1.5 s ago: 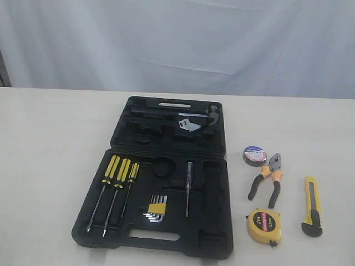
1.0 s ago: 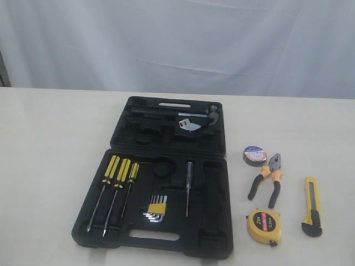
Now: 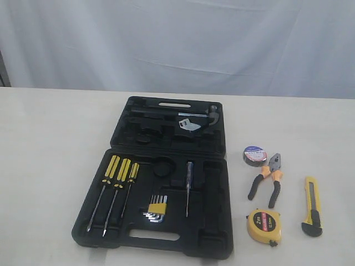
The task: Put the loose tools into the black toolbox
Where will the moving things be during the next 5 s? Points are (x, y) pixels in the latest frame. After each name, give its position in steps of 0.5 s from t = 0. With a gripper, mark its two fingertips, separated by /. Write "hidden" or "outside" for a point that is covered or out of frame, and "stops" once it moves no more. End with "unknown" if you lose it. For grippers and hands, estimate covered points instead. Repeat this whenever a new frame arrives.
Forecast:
black electrical tape roll: (255, 156) (255, 156) (255, 156) (255, 156) (255, 156) (255, 156) (256, 156) (256, 156) (256, 156) (255, 153) (238, 138)
robot's right gripper: outside (319, 52)/(319, 52) (270, 135)/(270, 135) (259, 142)/(278, 140) (246, 143)/(276, 139) (244, 153)/(273, 149) (244, 155)/(273, 150) (239, 155)/(268, 152) (243, 157)/(265, 154) (245, 152)/(268, 150) (219, 139)/(242, 136)

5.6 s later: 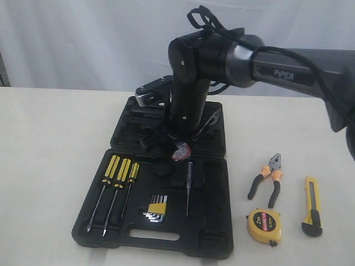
black electrical tape roll: (179, 151) (169, 157) (165, 162) (163, 165) (163, 166) stops
robot's right gripper: (166, 158)/(189, 145) (156, 163)/(177, 150) (152, 169)/(173, 156) (149, 171)/(172, 159) (151, 171)/(173, 159) (150, 172)/(174, 159) (146, 159)/(170, 146) (162, 154)/(162, 154) (172, 169)/(172, 169) (169, 166)/(169, 166) (159, 168)/(159, 168)

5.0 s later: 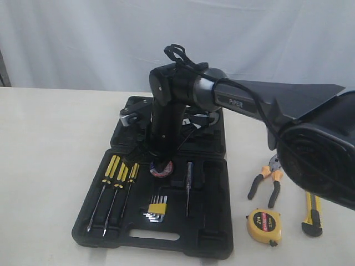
yellow utility knife: (312, 207) (312, 207) (312, 207) (312, 207) (312, 207) (312, 207) (312, 207) (312, 207) (312, 207) (318, 207) (324, 208)
robot's right gripper: (159, 168)/(159, 168) (164, 159)/(164, 159) (168, 160)/(169, 159) (179, 128)/(179, 128) (275, 137)/(276, 137) (336, 174)/(336, 174) (312, 189)/(312, 189) (316, 189)/(316, 189) (307, 185)/(307, 185) (309, 196)/(309, 196) (337, 206)/(337, 206)

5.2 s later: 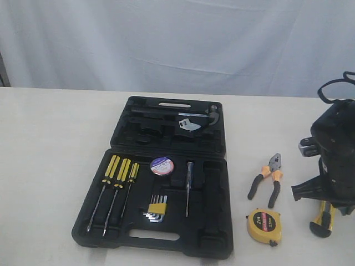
yellow utility knife: (327, 208) (322, 210) (319, 204) (320, 200) (320, 200) (320, 200) (320, 200) (319, 195) (310, 179) (265, 165) (221, 180)
robot's right gripper: (345, 209)/(345, 209) (332, 227)/(332, 227) (307, 204)/(308, 204) (305, 191)/(311, 189) (300, 186)/(323, 173) (301, 189)/(319, 174) (301, 202)/(316, 188) (312, 207)/(324, 196) (301, 165)/(314, 163) (227, 141)/(245, 142) (209, 162)/(225, 163)

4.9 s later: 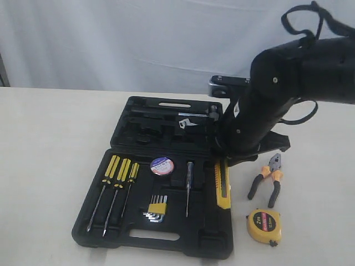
black electrical tape roll: (162, 166) (162, 166) (162, 166) (162, 166) (162, 166) (168, 166) stops
yellow utility knife: (222, 178) (217, 188) (212, 193) (210, 193) (211, 195) (219, 194) (222, 193) stops
black toolbox: (159, 179) (159, 179) (159, 179) (159, 179) (160, 179) (167, 179) (171, 178) stops
robot's right gripper: (212, 158)/(229, 159) (206, 171)/(222, 172) (203, 176)/(219, 177) (202, 174)/(217, 176) (206, 182)/(221, 183) (199, 181)/(228, 184) (198, 175)/(231, 178) (227, 179)/(228, 179) (228, 187)/(228, 187) (219, 195)/(219, 195) (219, 182)/(219, 182)

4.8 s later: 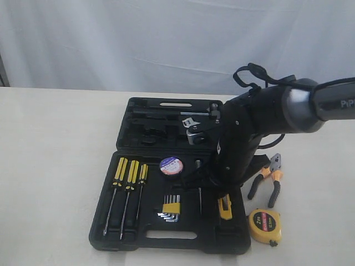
robot's right gripper: (219, 192)/(219, 192) (220, 180)/(220, 180) (221, 186)/(221, 186) (222, 191)/(222, 191) (226, 158)/(227, 158) (279, 151)/(279, 151) (286, 209)/(286, 209) (277, 209)/(286, 208) (245, 205)/(282, 208) (253, 199)/(288, 206) (256, 205)/(292, 211)

